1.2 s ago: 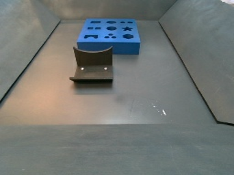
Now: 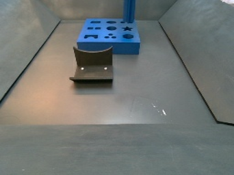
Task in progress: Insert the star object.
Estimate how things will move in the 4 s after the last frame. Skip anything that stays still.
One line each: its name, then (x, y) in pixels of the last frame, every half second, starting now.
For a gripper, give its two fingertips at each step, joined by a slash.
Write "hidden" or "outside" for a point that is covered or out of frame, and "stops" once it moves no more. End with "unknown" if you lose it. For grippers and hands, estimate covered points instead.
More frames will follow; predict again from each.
blue star-shaped peg: (129, 8) (129, 14) (129, 16) (128, 16) (128, 16) (127, 16) (128, 17) (129, 23) (129, 27)
robot gripper: outside outside (126, 9)/(134, 8) (126, 9)/(133, 9) (125, 9)/(133, 9) (125, 9)/(133, 10) (126, 10)/(134, 11) (127, 15)/(134, 16) (127, 20)/(134, 21)

